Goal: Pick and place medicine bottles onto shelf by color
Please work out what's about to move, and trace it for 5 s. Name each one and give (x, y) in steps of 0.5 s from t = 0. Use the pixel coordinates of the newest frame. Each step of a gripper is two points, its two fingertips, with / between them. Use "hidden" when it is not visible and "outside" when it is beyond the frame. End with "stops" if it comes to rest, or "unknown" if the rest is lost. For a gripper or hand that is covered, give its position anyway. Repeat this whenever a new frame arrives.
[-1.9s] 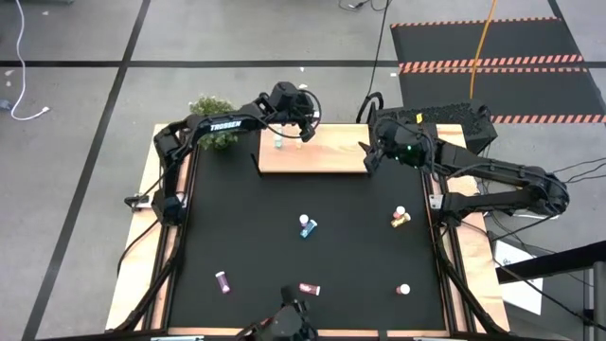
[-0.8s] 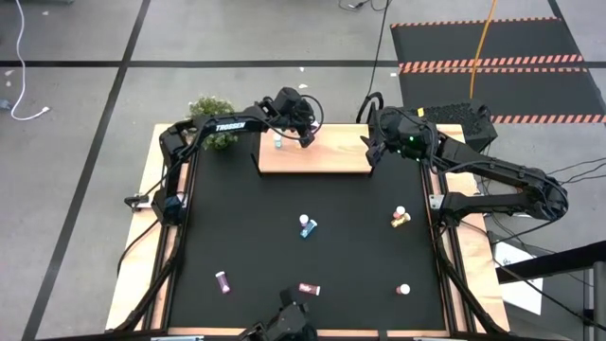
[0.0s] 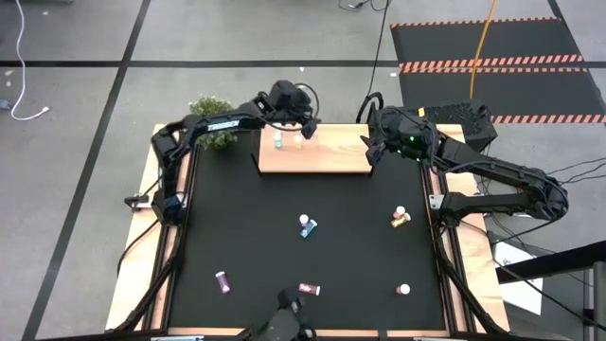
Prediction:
purple bottle with white cap: (223, 282) (223, 282) (223, 282) (223, 282) (223, 282) (223, 282) (228, 281) (242, 273) (254, 261) (256, 257) (257, 257)
left gripper: (317, 114)/(311, 128) (303, 118)/(310, 133) (265, 174)/(261, 191) (248, 201)/(241, 217) (216, 227)/(205, 242) (216, 251)/(203, 272) (230, 273)/(223, 283) (243, 269)/(239, 276) (253, 256)/(250, 266) (244, 242)/(240, 262) (221, 231)/(214, 254)
right gripper: (361, 136)/(366, 154) (365, 145)/(357, 156) (344, 186)/(341, 200) (315, 223)/(313, 235) (276, 247)/(271, 260) (259, 268)/(252, 281) (259, 273)/(255, 286) (259, 264)/(255, 280) (258, 254)/(256, 269) (258, 253)/(256, 263) (260, 254)/(257, 262)

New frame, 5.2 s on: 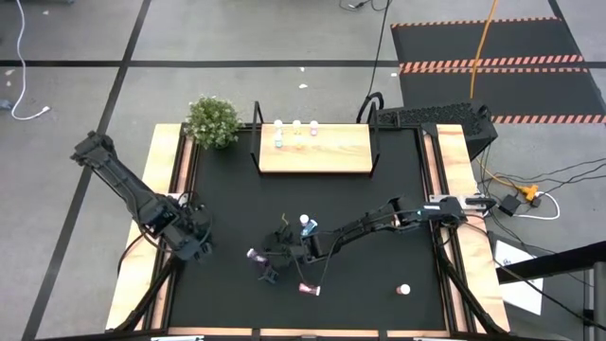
purple bottle with white cap: (258, 257) (258, 252) (260, 250) (279, 217) (320, 187) (335, 175) (332, 168) (326, 173) (324, 170) stops
left gripper: (210, 227)/(202, 249) (210, 227)/(202, 249) (211, 226)/(204, 248) (224, 203)/(228, 215) (279, 149)/(282, 162) (324, 146)/(329, 171) (324, 149)/(327, 170) (318, 157)/(318, 175) (318, 158)/(318, 171) stops
right gripper: (260, 254)/(258, 262) (260, 249)/(259, 258) (263, 247)/(261, 255) (284, 213)/(282, 223) (325, 185)/(320, 195) (335, 170)/(332, 181) (334, 163)/(332, 172) (327, 170)/(324, 180) (327, 167)/(324, 176) stops

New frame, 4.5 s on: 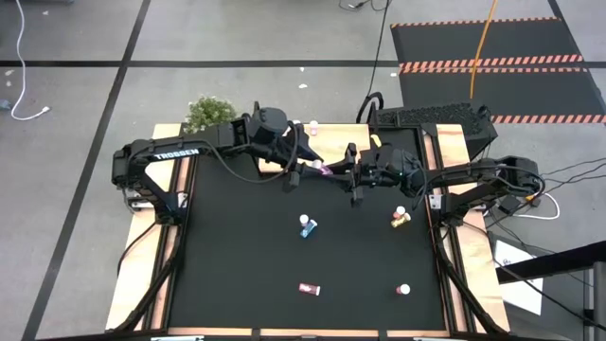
purple bottle with white cap: (323, 169) (323, 167) (323, 165) (324, 163) (322, 157) (318, 139) (314, 121) (315, 130) (315, 138) stops
left gripper: (323, 160)/(321, 172) (320, 157)/(320, 170) (318, 155)/(319, 168) (321, 154)/(320, 164) (319, 148)/(319, 157) (315, 130)/(315, 139) (311, 112)/(312, 120) (313, 122)/(313, 129) (316, 132)/(313, 138) stops
right gripper: (327, 167)/(324, 175) (327, 164)/(324, 173) (327, 162)/(325, 171) (328, 160)/(325, 170) (329, 158)/(326, 169) (338, 158)/(335, 169) (347, 157)/(345, 169) (350, 151)/(347, 162) (354, 144)/(348, 155) stops

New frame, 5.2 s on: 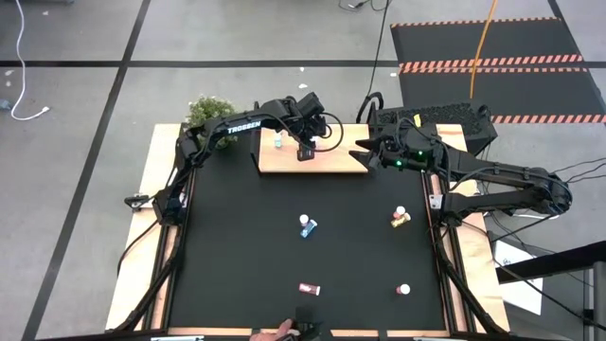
left gripper: (317, 134)/(312, 143) (321, 133)/(315, 146) (315, 150)/(311, 164) (300, 165)/(295, 179) (278, 171)/(274, 186) (260, 185)/(255, 202) (261, 198)/(255, 216) (260, 206)/(254, 224) (260, 206)/(255, 225) stops
right gripper: (355, 142)/(348, 152) (349, 141)/(351, 154) (339, 170)/(339, 180) (325, 208)/(319, 218) (308, 228)/(303, 242) (303, 232)/(299, 245) (302, 226)/(308, 237) (304, 225)/(313, 235) stops

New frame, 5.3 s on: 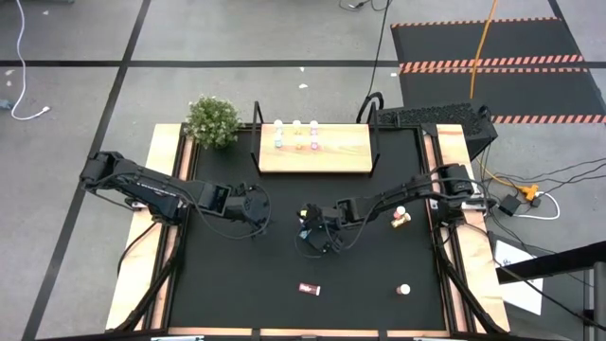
blue bottle with white cap: (309, 228) (310, 230) (312, 232) (312, 246) (303, 228) (303, 227) (303, 228) (308, 210) (311, 183) (312, 168) (313, 174)
left gripper: (267, 203)/(262, 222) (268, 203)/(263, 222) (269, 203)/(266, 224) (276, 207)/(272, 233) (294, 207)/(289, 234) (298, 214)/(295, 233) (300, 220)/(298, 231) (303, 204)/(303, 214) (308, 179)/(308, 189) (311, 165)/(311, 175) (313, 170)/(312, 180)
right gripper: (305, 226)/(312, 232) (307, 227)/(312, 234) (310, 228)/(313, 236) (316, 243)/(313, 251) (309, 226)/(305, 234) (309, 226)/(305, 234) (309, 226)/(305, 235) (315, 192)/(322, 208) (336, 165)/(341, 182) (343, 155)/(346, 174) (330, 164)/(331, 184)

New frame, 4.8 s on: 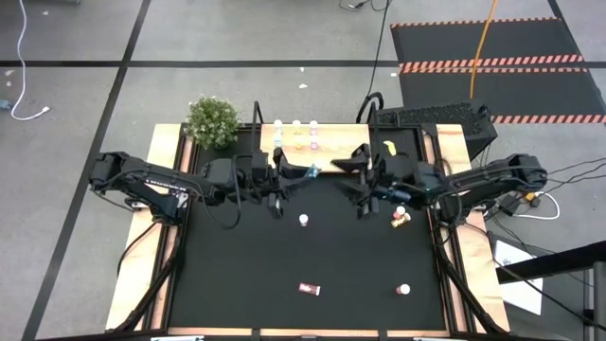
blue bottle with white cap: (312, 172) (316, 175) (318, 177) (318, 180) (323, 188) (326, 192) (330, 187) (333, 176) (331, 174) (331, 173) (325, 165)
left gripper: (312, 169)/(311, 178) (315, 172)/(314, 183) (316, 173)/(315, 187) (313, 171)/(315, 191) (317, 168)/(318, 193) (334, 171)/(327, 190) (329, 153)/(327, 175) (331, 155)/(329, 172) (333, 163)/(328, 176) (333, 164)/(329, 173) (329, 156)/(327, 167)
right gripper: (331, 162)/(335, 184) (327, 168)/(325, 186) (323, 172)/(318, 186) (322, 175)/(319, 187) (328, 183)/(324, 193) (328, 186)/(325, 196) (332, 183)/(328, 192) (334, 170)/(330, 181) (334, 168)/(331, 180) (334, 168)/(331, 179) (336, 160)/(336, 175)

